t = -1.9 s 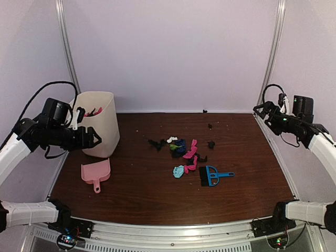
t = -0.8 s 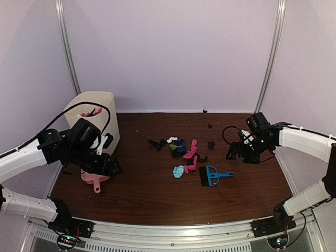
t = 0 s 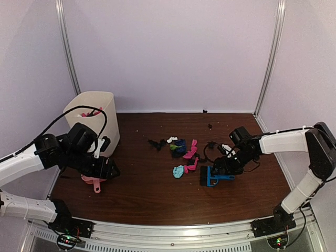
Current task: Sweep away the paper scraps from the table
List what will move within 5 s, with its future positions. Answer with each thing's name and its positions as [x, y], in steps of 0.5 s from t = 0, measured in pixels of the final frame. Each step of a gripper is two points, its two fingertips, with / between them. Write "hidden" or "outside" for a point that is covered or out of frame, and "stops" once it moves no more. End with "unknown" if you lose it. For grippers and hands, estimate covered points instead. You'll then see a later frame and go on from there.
blue hand brush: [214, 176] [211, 180] [210, 181] [211, 181] [210, 181] [209, 181] [207, 181] [213, 185] [217, 180] [211, 169] [203, 157]
robot's left gripper: [106, 172]/[120, 174] [106, 174]/[120, 175] [108, 174]/[121, 175] [108, 174]/[121, 175] [108, 173]/[121, 174] [108, 174]/[121, 175] [108, 174]/[121, 175] [108, 174]/[121, 175] [112, 168]/[125, 169] [121, 161]/[133, 160] [132, 153]/[143, 151]
robot's right gripper: [211, 175]/[225, 175] [213, 194]/[226, 194] [204, 206]/[217, 203] [211, 187]/[226, 182] [213, 190]/[222, 186] [213, 194]/[220, 191] [213, 192]/[216, 191] [219, 197]/[221, 196] [223, 191]/[226, 190] [222, 182]/[225, 182] [214, 171]/[217, 170]

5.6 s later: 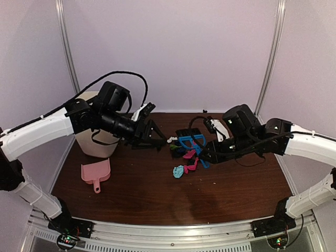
blue hand brush: [193, 144] [190, 143] [188, 142] [190, 134] [192, 111] [194, 93] [193, 85] [198, 88] [202, 87] stops
robot's left gripper: [157, 146]/[166, 142] [172, 142]/[179, 138] [178, 141]/[179, 141] [180, 133]/[180, 132] [180, 115]/[181, 115] [182, 97]/[182, 97] [180, 91]/[181, 90] [187, 92]/[187, 91] [192, 92]/[193, 91] stops
robot's right gripper: [200, 157]/[203, 156] [194, 158]/[197, 157] [194, 157]/[197, 156] [194, 141]/[211, 142] [210, 112]/[223, 124] [220, 88]/[224, 105] [230, 96]/[228, 115] [216, 86]/[213, 100] [212, 87]/[210, 96] [210, 90]/[209, 95] [210, 92]/[209, 94]

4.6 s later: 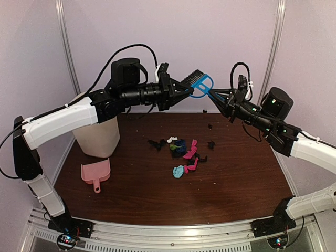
blue hand brush: [202, 86] [202, 86] [202, 86] [200, 95] [200, 107] [200, 116] [202, 122] [203, 126] [207, 126] [208, 128] [210, 130]
pink dustpan: [96, 174] [96, 174] [96, 174] [96, 174] [96, 174] [96, 174] [96, 174] [97, 174] [101, 172] [110, 175] [132, 174]
robot's left gripper: [192, 92]/[193, 91] [192, 92]/[193, 91] [193, 93]/[193, 92] [182, 108]/[187, 103] [132, 135]/[141, 131] [95, 176]/[107, 174] [87, 192]/[102, 189] [90, 190]/[102, 188] [98, 186]/[103, 185] [104, 191]/[109, 190] [122, 187]/[126, 189]
robot's right gripper: [209, 91]/[209, 94] [210, 91]/[210, 94] [211, 92]/[211, 93] [210, 98]/[210, 99] [210, 108]/[210, 109] [207, 125]/[207, 126] [208, 128]/[208, 128] [211, 128]/[211, 128] [215, 127]/[215, 127] [216, 129]/[216, 130] [217, 131]/[217, 132]

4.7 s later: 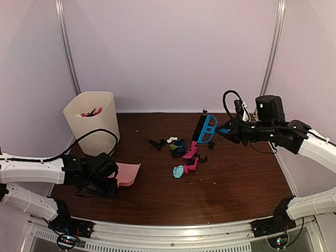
blue hand brush: [208, 129] [211, 130] [215, 130] [217, 129] [217, 129] [217, 129] [219, 129] [221, 131] stops
pink dustpan: [122, 175] [141, 172] [147, 169] [151, 167] stops
robot's left gripper: [112, 191]/[117, 191] [127, 186]/[132, 188] [136, 180]/[142, 182] [135, 171]/[145, 177] [122, 161]/[135, 166] [109, 140]/[129, 148] [115, 163]/[133, 173] [124, 171]/[140, 184] [128, 169]/[141, 180] [132, 173]/[143, 183] [136, 170]/[144, 178]
robot's right gripper: [216, 130]/[217, 131] [218, 131]/[219, 132] [221, 130]/[222, 130] [225, 130]/[226, 131] [224, 131]/[225, 131] [224, 130]/[225, 130] [226, 130]/[227, 131] [228, 132]/[228, 132] stops

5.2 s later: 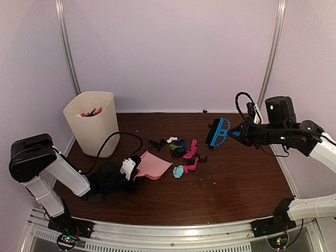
blue hand brush: [222, 132] [221, 133] [221, 131] [221, 131] [220, 128] [221, 123] [225, 128] [224, 139] [214, 148] [205, 153] [201, 160]
pink dustpan: [151, 166] [151, 166] [151, 166] [151, 163] [145, 165] [142, 172] [148, 179] [155, 183] [159, 184] [163, 184] [164, 184]
black paper scrap: [201, 158] [201, 158] [201, 158] [201, 158] [201, 158] [201, 158] [201, 158] [201, 158] [200, 158] [198, 159] [192, 161]
robot's left gripper: [137, 170]/[145, 177] [137, 171]/[145, 177] [139, 174]/[144, 178] [138, 169]/[142, 172] [130, 171]/[134, 174] [126, 179]/[130, 182] [133, 184]/[136, 188] [141, 186]/[145, 190] [144, 187]/[147, 191] [147, 188]/[151, 192] [149, 188]/[152, 193]
robot's right gripper: [229, 133]/[229, 134] [228, 133]/[228, 134] [228, 132]/[229, 132] [228, 131]/[229, 132] [225, 130]/[226, 131] [226, 120]/[226, 120] [231, 127]/[232, 127] [226, 138]/[227, 137] [216, 147]/[217, 147] [207, 152]/[207, 152] [201, 161]/[202, 160]

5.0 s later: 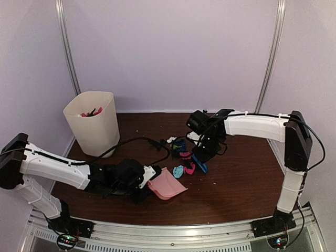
blue hand brush: [201, 160] [193, 166] [189, 167] [191, 163] [193, 160] [189, 151] [179, 150] [176, 156] [174, 163] [175, 158] [192, 152]
pink dustpan: [164, 184] [164, 185] [162, 187] [161, 188] [160, 189] [160, 189] [159, 189] [159, 188] [159, 189] [161, 190] [162, 191]
light blue paper scrap: [178, 171] [169, 173] [165, 176] [163, 179] [162, 180] [162, 180] [160, 179] [159, 179] [159, 179] [158, 182] [159, 183]
curled pink paper scrap: [190, 169] [181, 177] [177, 182] [177, 185] [177, 186] [177, 186] [176, 186] [175, 186] [175, 187] [177, 189] [178, 189]
long pink paper scrap: [190, 153] [183, 158] [178, 162] [178, 165] [178, 166] [178, 166] [179, 166] [181, 167] [179, 177] stops
black paper scrap: [192, 161] [183, 167] [177, 170] [175, 171] [175, 172] [175, 172] [175, 172] [175, 172] [171, 175] [170, 179] [171, 180]
small black paper scrap: [188, 164] [179, 173] [175, 179] [174, 182] [173, 183] [173, 183] [173, 183] [173, 183] [173, 186] [174, 189] [175, 190]
robot's left gripper: [149, 188]/[152, 193] [149, 189]/[152, 193] [145, 192]/[148, 197] [143, 194]/[146, 198] [143, 194]/[146, 198] [143, 194]/[146, 198] [142, 194]/[146, 198] [141, 194]/[145, 198] [142, 195]/[145, 199] [144, 196]/[147, 200] [145, 196]/[148, 200]
robot's right gripper: [201, 161]/[202, 160] [192, 167]/[193, 166] [187, 170]/[188, 170] [189, 159]/[189, 158] [198, 161]/[199, 160] [194, 150]/[195, 149] [183, 149]/[184, 149] [179, 157]/[180, 156] [180, 164]/[180, 163] [181, 159]/[181, 159] [197, 151]/[198, 150]

